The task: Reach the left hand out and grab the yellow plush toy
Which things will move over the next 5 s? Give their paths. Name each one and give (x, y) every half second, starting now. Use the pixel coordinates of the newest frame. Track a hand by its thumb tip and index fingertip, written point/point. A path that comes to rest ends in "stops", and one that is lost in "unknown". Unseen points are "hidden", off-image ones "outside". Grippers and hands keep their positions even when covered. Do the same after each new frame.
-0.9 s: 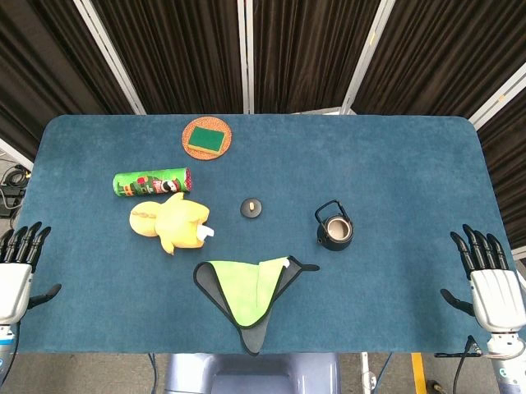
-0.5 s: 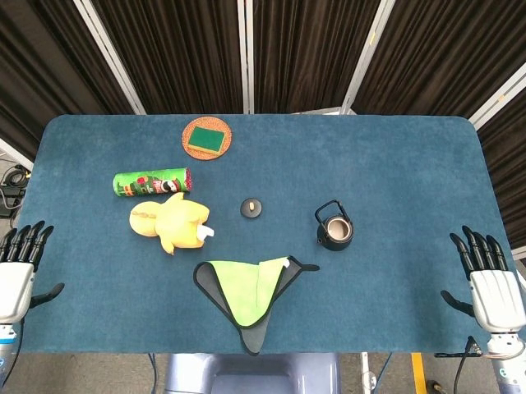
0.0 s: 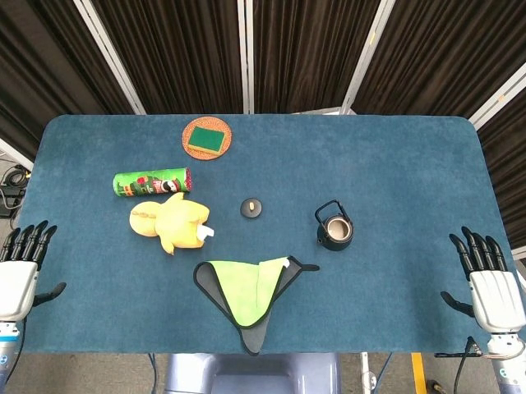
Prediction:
yellow plush toy: (172, 222) (172, 222) (172, 222) (172, 222) (176, 222) (179, 222) (169, 220) (159, 217) (169, 219) (176, 220) (168, 218)
left hand: (65, 283)/(56, 227) (76, 264)/(76, 221) (118, 245)/(136, 209) (146, 242)/(165, 207) (168, 242)/(185, 207) (190, 248)/(209, 216) (170, 240)/(187, 206) (152, 236)/(167, 200) (155, 236)/(170, 201) (175, 243)/(193, 210) (170, 248)/(187, 214)

